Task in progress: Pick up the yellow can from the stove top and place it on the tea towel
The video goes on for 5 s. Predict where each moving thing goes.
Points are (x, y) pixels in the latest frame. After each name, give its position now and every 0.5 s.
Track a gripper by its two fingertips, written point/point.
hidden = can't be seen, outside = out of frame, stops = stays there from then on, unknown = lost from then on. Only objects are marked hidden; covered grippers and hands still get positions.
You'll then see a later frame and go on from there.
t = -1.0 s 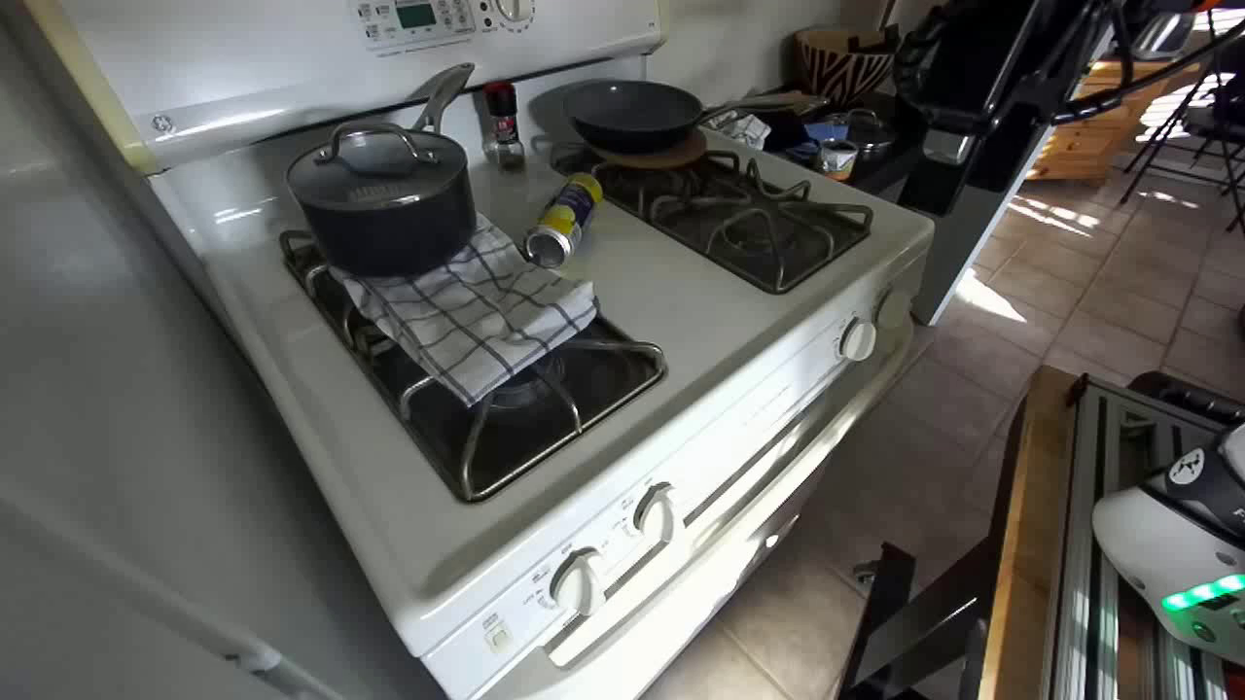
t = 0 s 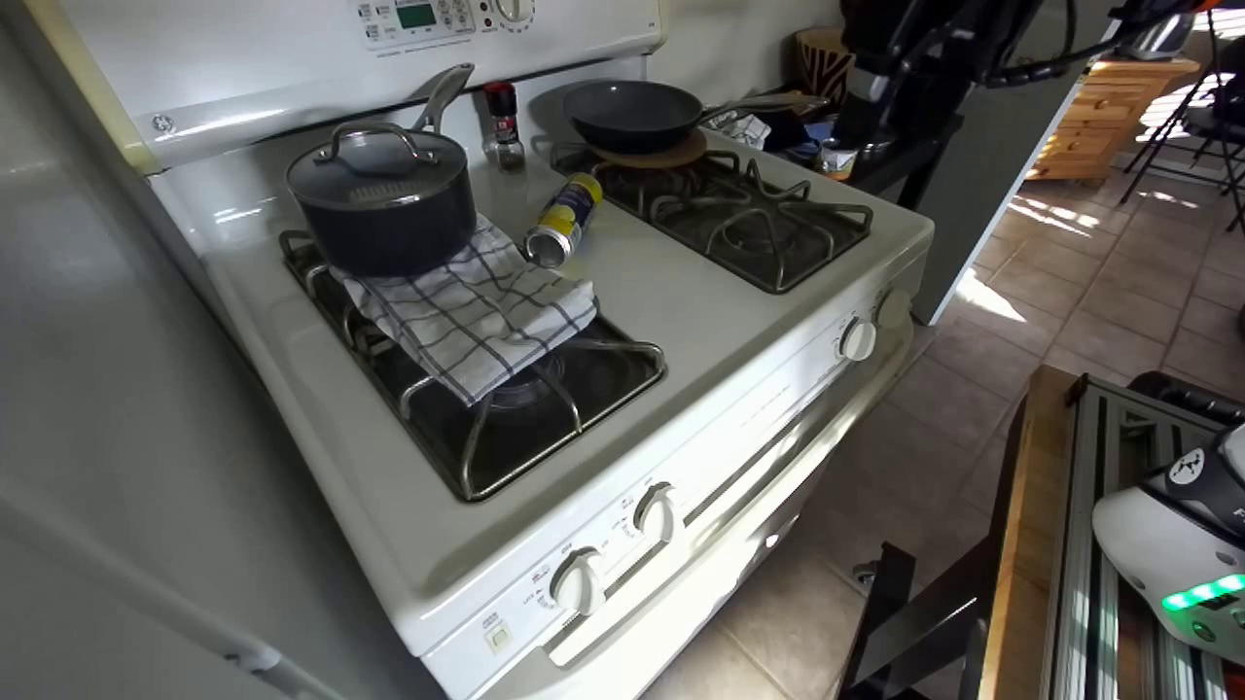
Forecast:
gripper: (918, 137)/(850, 146) (824, 70)/(742, 58) (796, 74)/(713, 56) (740, 86)/(654, 58) (665, 131)/(588, 113) (647, 138)/(572, 120) (600, 177)/(530, 153) (598, 226)/(529, 211) (606, 244)/(540, 231) (587, 240)/(545, 231) (593, 225)/(550, 216)

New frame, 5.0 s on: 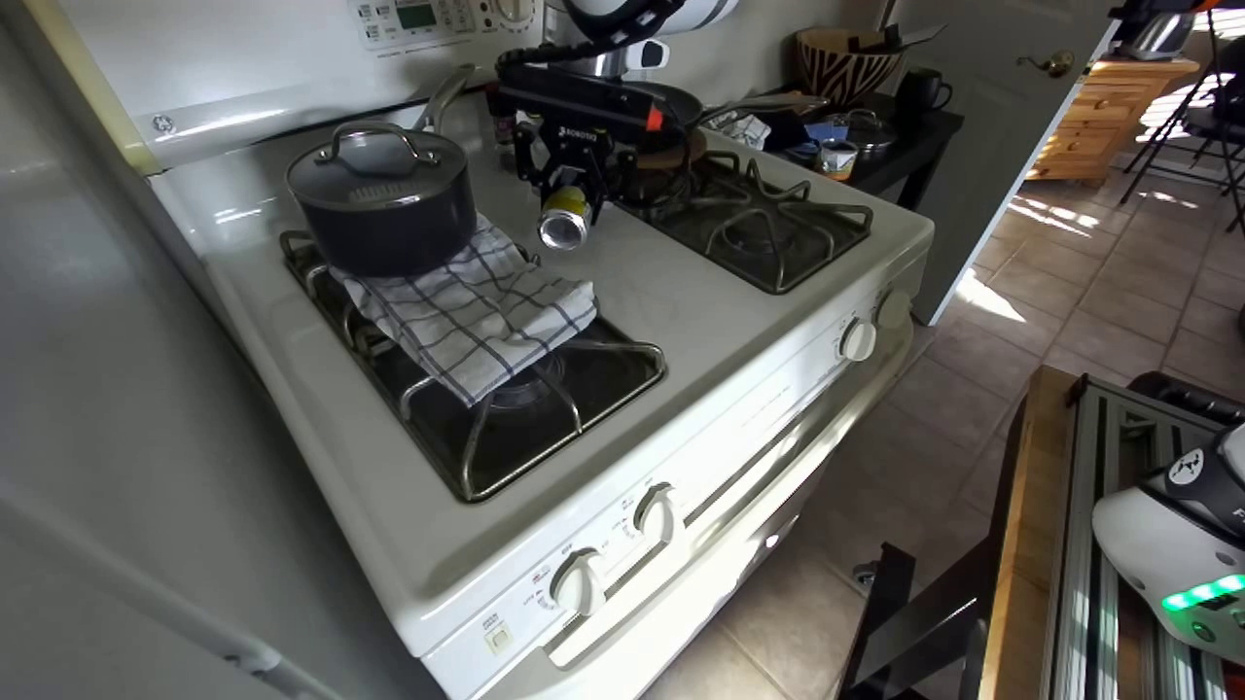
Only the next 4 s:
yellow spray can: (570, 198) (608, 178) (620, 183) (594, 204) (549, 220) (506, 239) (479, 280) (477, 301) (479, 301)
gripper: (593, 225)/(550, 216) (632, 208)/(584, 199) (645, 215)/(596, 205) (631, 235)/(580, 224) (573, 262)/(523, 239) (530, 266)/(479, 240) (509, 313)/(462, 291) (522, 317)/(452, 286) (560, 249)/(476, 217)

